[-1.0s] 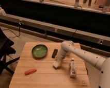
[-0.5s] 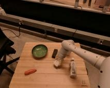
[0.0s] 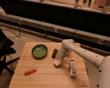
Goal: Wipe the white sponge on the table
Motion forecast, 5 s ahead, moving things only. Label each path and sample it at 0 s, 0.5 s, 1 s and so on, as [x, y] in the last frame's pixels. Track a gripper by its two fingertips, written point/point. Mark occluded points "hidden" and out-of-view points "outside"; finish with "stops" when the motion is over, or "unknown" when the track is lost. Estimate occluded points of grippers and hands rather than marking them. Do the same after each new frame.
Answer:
white sponge: [57, 63] [58, 62] [58, 61] [57, 60] [58, 60] [57, 60] [56, 61] [55, 62] [55, 62] [55, 62] [55, 63]
robot's right gripper: [58, 62]/[57, 61] [58, 61]/[57, 60] [59, 60]/[58, 59] [58, 59]/[58, 58] [59, 59]/[58, 58] [58, 59]/[57, 58] [57, 61]/[56, 59] [56, 61]/[56, 60] [56, 61]/[55, 60] [55, 62]/[55, 61] [55, 62]/[55, 61]

